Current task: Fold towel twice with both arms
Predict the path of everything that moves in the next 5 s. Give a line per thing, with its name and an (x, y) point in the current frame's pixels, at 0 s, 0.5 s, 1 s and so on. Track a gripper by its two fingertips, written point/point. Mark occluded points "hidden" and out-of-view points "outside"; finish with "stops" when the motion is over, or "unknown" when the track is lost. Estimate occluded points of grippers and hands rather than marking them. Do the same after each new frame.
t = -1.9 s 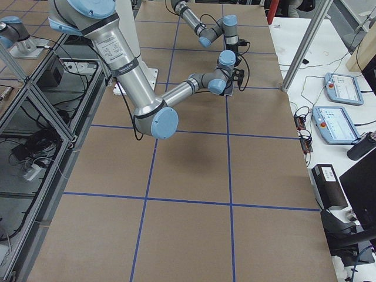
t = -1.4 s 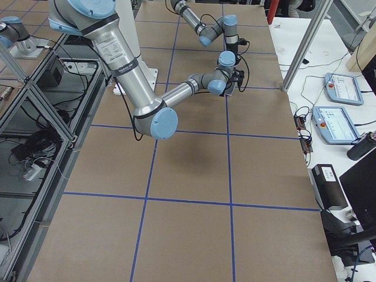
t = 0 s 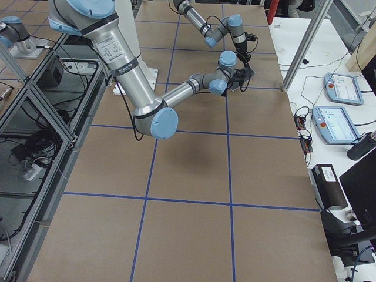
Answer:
robot's left gripper: (245, 66)/(246, 67) (249, 60)/(254, 62) (248, 47)/(256, 48) (245, 43)/(253, 44) stops
robot's right gripper: (226, 81)/(223, 94) (226, 79)/(224, 92) (228, 78)/(224, 90) (228, 72)/(221, 82) (228, 70)/(220, 79) (230, 70)/(221, 78) (229, 73)/(220, 81) (228, 75)/(219, 82) (227, 77)/(220, 83) (226, 78)/(221, 83) (224, 79)/(224, 80)

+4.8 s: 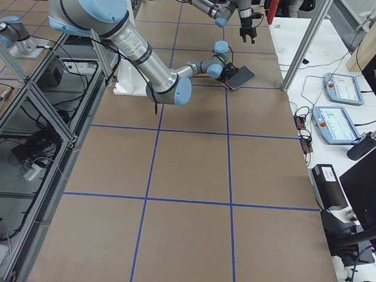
grey and pink towel: (239, 78) (238, 80) (237, 81) (231, 83) (224, 82) (218, 81) (212, 80) (209, 80) (207, 79) stops
robot's left gripper: (244, 42)/(252, 43) (244, 42)/(252, 44) (244, 42)/(252, 43) (244, 42)/(252, 43) (243, 42)/(251, 44) (243, 42)/(250, 44) (242, 42)/(250, 43) (242, 42)/(250, 43) (242, 42)/(250, 43) (242, 42)/(250, 43) (234, 44)/(241, 45)
robot's right gripper: (224, 80)/(223, 81) (227, 78)/(227, 78) (226, 80)/(226, 80) (218, 79)/(218, 79) (211, 76)/(211, 76) (206, 74)/(205, 74) (200, 71)/(200, 71) (195, 67)/(195, 67) (194, 67)/(194, 67) (197, 64)/(193, 66) (208, 63)/(196, 69)

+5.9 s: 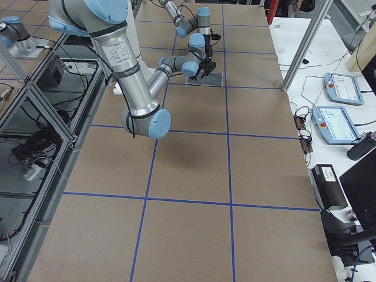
robot's left gripper: (202, 61)/(208, 62) (193, 65)/(199, 67) (190, 68)/(195, 70) (190, 70)/(193, 71) stops
robot's right gripper: (205, 69)/(195, 79) (198, 68)/(192, 79) (196, 68)/(192, 79) (196, 68)/(192, 80) (196, 69)/(192, 80) (196, 69)/(192, 81) (194, 70)/(190, 81) (190, 70)/(186, 81) (192, 69)/(187, 81) (193, 69)/(188, 81) (194, 71)/(189, 82)

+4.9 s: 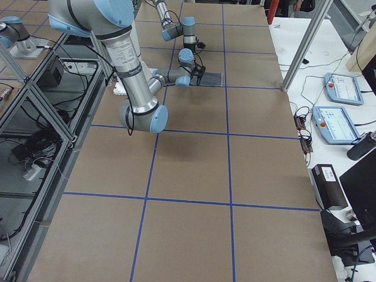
robot's left gripper: (190, 71)/(190, 71) (190, 71)/(190, 71) (190, 71)/(190, 71) (190, 71)/(190, 71) (190, 71)/(190, 71) (190, 71)/(190, 71) (190, 71)/(190, 71) (190, 71)/(190, 71) (190, 71)/(190, 71) (193, 70)/(193, 70) (198, 69)/(198, 69)
robot's right gripper: (194, 71)/(189, 82) (193, 71)/(188, 82) (192, 71)/(187, 82) (191, 73)/(186, 84) (191, 73)/(186, 84) (191, 73)/(186, 83) (190, 73)/(186, 82) (189, 77)/(188, 78) (189, 77)/(189, 77) (194, 76)/(194, 76) (199, 73)/(199, 74)

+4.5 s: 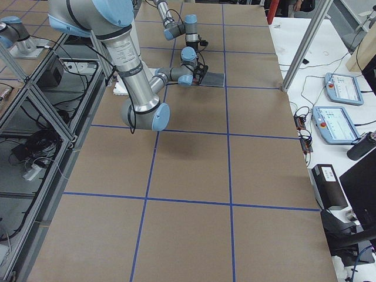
grey and pink towel: (208, 79) (212, 79) (216, 80) (216, 80) (216, 80) (216, 80) (218, 81) (221, 81) (223, 82) stops
robot's left gripper: (193, 70)/(193, 70) (198, 69)/(199, 69) (208, 69)/(208, 69) (211, 67)/(212, 67) (210, 67)/(210, 67) (210, 67)/(210, 67) (215, 70)/(215, 70) (223, 72)/(223, 72) (226, 73)/(226, 73) (228, 74)/(228, 74) (230, 73)/(230, 73)
robot's right gripper: (194, 76)/(194, 76) (199, 73)/(199, 73) (202, 72)/(201, 72) (202, 72)/(202, 72) (203, 67)/(201, 72) (209, 63)/(203, 75) (211, 67)/(205, 79) (211, 68)/(205, 80) (212, 70)/(206, 82) stops

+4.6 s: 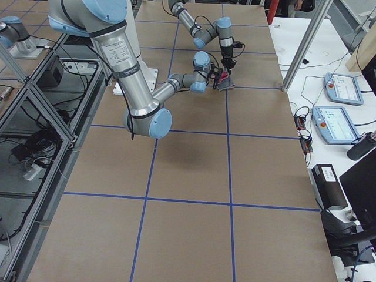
robot's left gripper: (229, 74)/(229, 74) (230, 73)/(230, 74) (231, 75)/(231, 75) (232, 76)/(233, 76) (234, 78)/(234, 78) (234, 80)/(234, 80) (229, 82)/(234, 83) (232, 76)/(241, 77) (238, 62)/(247, 64) (233, 39)/(238, 41) (227, 14)/(227, 17)
robot's right gripper: (211, 71)/(206, 83) (211, 72)/(206, 84) (212, 72)/(206, 84) (212, 72)/(206, 84) (212, 73)/(207, 85) (213, 73)/(207, 85) (214, 73)/(209, 85) (217, 73)/(211, 85) (220, 72)/(214, 85) (237, 91)/(234, 105) (247, 120)/(251, 135)

